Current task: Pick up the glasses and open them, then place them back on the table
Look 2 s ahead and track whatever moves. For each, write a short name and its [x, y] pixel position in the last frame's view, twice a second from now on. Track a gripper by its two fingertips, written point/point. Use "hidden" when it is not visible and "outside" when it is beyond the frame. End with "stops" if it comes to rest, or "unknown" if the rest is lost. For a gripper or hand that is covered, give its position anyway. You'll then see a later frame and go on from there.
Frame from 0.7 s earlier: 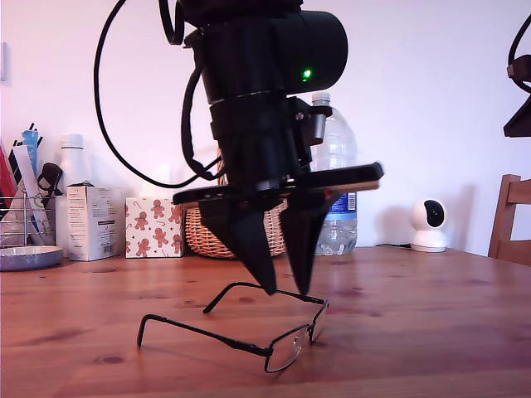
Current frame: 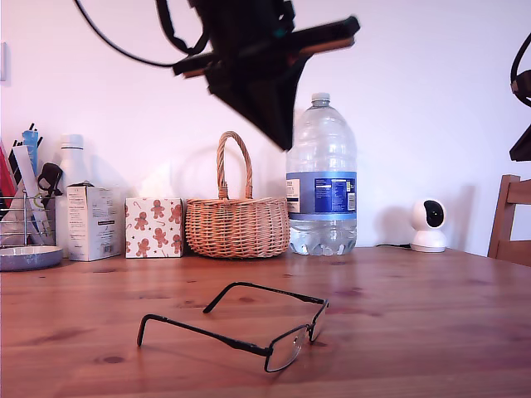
robot's left gripper: [289, 147]/[289, 147] [247, 139]/[248, 139] [95, 112]/[95, 111] outside outside
robot's right gripper: [516, 157]/[517, 157] outside outside outside outside

